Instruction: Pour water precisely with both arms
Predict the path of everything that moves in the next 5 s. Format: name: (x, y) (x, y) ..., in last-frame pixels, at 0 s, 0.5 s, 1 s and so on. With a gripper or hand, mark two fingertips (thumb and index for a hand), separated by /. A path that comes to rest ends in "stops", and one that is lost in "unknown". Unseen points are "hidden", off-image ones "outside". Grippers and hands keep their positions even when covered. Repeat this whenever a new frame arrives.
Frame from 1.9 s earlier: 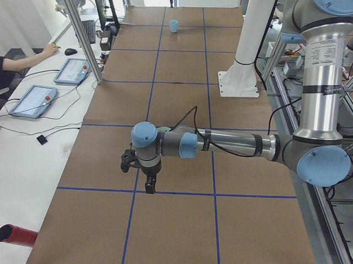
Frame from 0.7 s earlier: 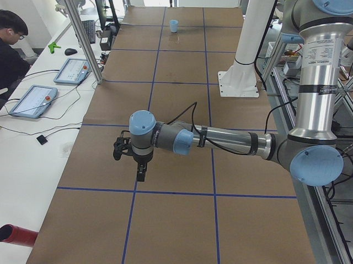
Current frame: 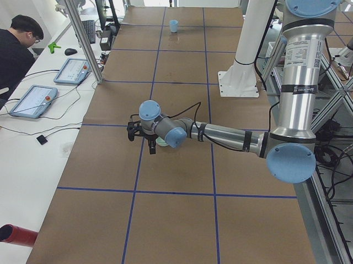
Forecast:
pale green bowl: (163, 137) (163, 137) (163, 137) (163, 136) (163, 136) (148, 118) (148, 104) (152, 93) (156, 81) stops
robot's left gripper: (154, 151)/(153, 135) (163, 148)/(163, 134) (166, 152)/(165, 138) (167, 151)/(166, 143) (167, 144)/(167, 144) (154, 128)/(154, 128) (152, 93)/(152, 93) (161, 79)/(161, 79) (162, 84)/(161, 83) (163, 83)/(161, 79) (158, 71)/(152, 62)
robot's right gripper: (171, 7)/(171, 2) (171, 7)/(171, 2) (172, 7)/(171, 2) (172, 7)/(171, 2) (172, 6)/(171, 2) (171, 5)/(171, 1) (171, 5)/(171, 0) (171, 4)/outside (171, 4)/outside (170, 3)/outside outside

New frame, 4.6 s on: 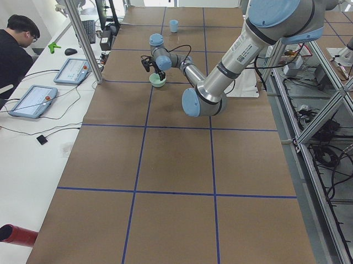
robot's left gripper: (162, 80)/(158, 74) (157, 69)/(151, 60) (157, 68)/(151, 59) (157, 70)/(151, 60) (158, 72)/(152, 63) (159, 74)/(152, 65) (159, 75)/(152, 66) stops
robot's right gripper: (170, 2)/outside outside (176, 8)/(177, 2) (180, 13)/(182, 8) (181, 18)/(183, 12) (181, 24)/(183, 18) (178, 24)/(180, 18) (177, 27)/(179, 21) (176, 28)/(178, 22) (175, 29)/(177, 23) (175, 31)/(176, 24)

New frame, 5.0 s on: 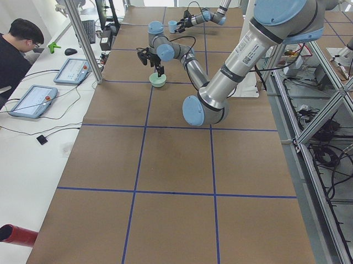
light blue cup: (173, 26) (173, 26) (173, 26) (172, 26) (170, 24) (168, 23) (162, 22) (157, 20) (157, 27) hidden hidden
robot's left gripper: (160, 77)/(153, 68) (160, 76)/(153, 67) (160, 77)/(153, 68) (160, 78)/(153, 68) (160, 77)/(153, 68) (160, 75)/(154, 65) (160, 74)/(155, 63) (161, 89)/(159, 78) (161, 98)/(161, 86) (159, 104)/(159, 92) (158, 106)/(158, 94)
robot's right gripper: (175, 31)/(176, 24) (174, 29)/(176, 23) (173, 29)/(175, 23) (171, 29)/(174, 23) (169, 29)/(171, 23) (164, 27)/(166, 22) (158, 25)/(158, 20) (156, 25)/(153, 20) (158, 30)/(153, 25) (160, 42)/(154, 37) (165, 55)/(160, 50)

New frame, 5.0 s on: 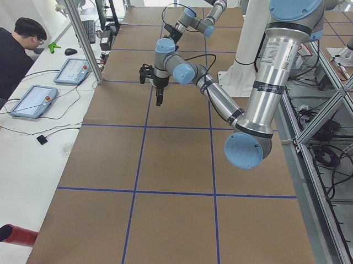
human hand on the left: outside outside outside outside outside outside outside (4, 82)/(6, 86) (8, 78)/(11, 81) (13, 73)/(16, 77) (12, 71)/(15, 74)
human hand on the right: outside outside outside outside outside outside outside (16, 53)/(19, 54) (21, 54)/(25, 56) (26, 56)/(30, 57) (26, 60)/(30, 62)
robot's right gripper: (165, 56)/(160, 51) (167, 65)/(162, 59) (169, 70)/(164, 64) (167, 71)/(161, 65) (166, 72)/(160, 66) (166, 71)/(160, 65) (168, 71)/(162, 65) (169, 72)/(162, 66) (168, 72)/(162, 66) (164, 69)/(159, 63) (162, 56)/(158, 50)

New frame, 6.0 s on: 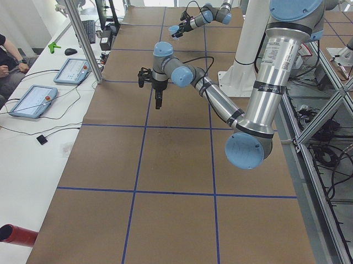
light blue cup: (175, 32) (181, 33) (185, 38) stops
human hand on the left: (7, 67)/(8, 71) (7, 67)/(9, 71) (7, 67)/(9, 71) (7, 67)/(9, 71) (7, 67)/(8, 71) (7, 67)/(9, 71) (7, 68)/(9, 71) (14, 69)/(16, 72) (24, 70)/(27, 73) (40, 58)/(45, 60) (56, 47)/(62, 48)
human hand on the right: (21, 70)/(25, 73) (22, 70)/(25, 72) (14, 70)/(18, 72) (16, 69)/(20, 71) (17, 69)/(21, 71) (18, 69)/(22, 71) (18, 69)/(22, 71) (22, 67)/(26, 69) (27, 64)/(31, 66) outside outside
robot's left gripper: (157, 109)/(157, 97) (157, 108)/(157, 96) (158, 109)/(158, 97) (158, 110)/(158, 98) (157, 110)/(157, 98) (157, 109)/(157, 98) (157, 109)/(157, 97) (157, 109)/(157, 97) (157, 109)/(157, 97) (155, 103)/(155, 92) (155, 79)/(153, 68)
robot's right gripper: (172, 36)/(174, 30) (178, 36)/(180, 31) (182, 41)/(184, 36) (182, 41)/(184, 36) (182, 42)/(184, 35) (182, 41)/(184, 35) (182, 40)/(184, 33) (182, 37)/(184, 30) (180, 31)/(182, 24) (173, 23)/(176, 15) (168, 16)/(169, 8)

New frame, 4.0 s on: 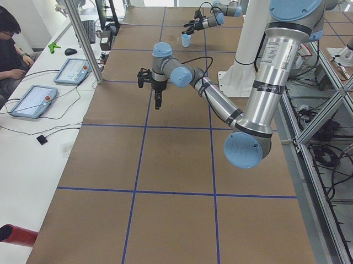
pale green bowl: hidden hidden (158, 80) (158, 80) (158, 80) (158, 80) (158, 80) (153, 75) (154, 84) (156, 95) (164, 118)
human hand on the left: (23, 71)/(25, 74) (39, 59)/(43, 61) (54, 48)/(61, 49) (57, 45)/(64, 47) stops
robot's left gripper: (157, 109)/(157, 97) (155, 105)/(156, 93) (155, 80)/(154, 69) (154, 81)/(152, 70) (158, 86)/(156, 77) (159, 88)/(158, 80) (158, 88)/(158, 85) (155, 83)/(155, 83) (153, 80)/(153, 80) (157, 103)/(157, 103) (160, 128)/(160, 127)
robot's right gripper: (181, 32)/(183, 25) (174, 24)/(176, 16) (168, 17)/(170, 8) (163, 15)/(164, 7) (160, 13)/(160, 6) (161, 11)/(160, 5) (162, 10)/(161, 5) (162, 10)/(162, 5) (166, 11)/(165, 6) (174, 13)/(174, 9) (175, 13)/(175, 9)

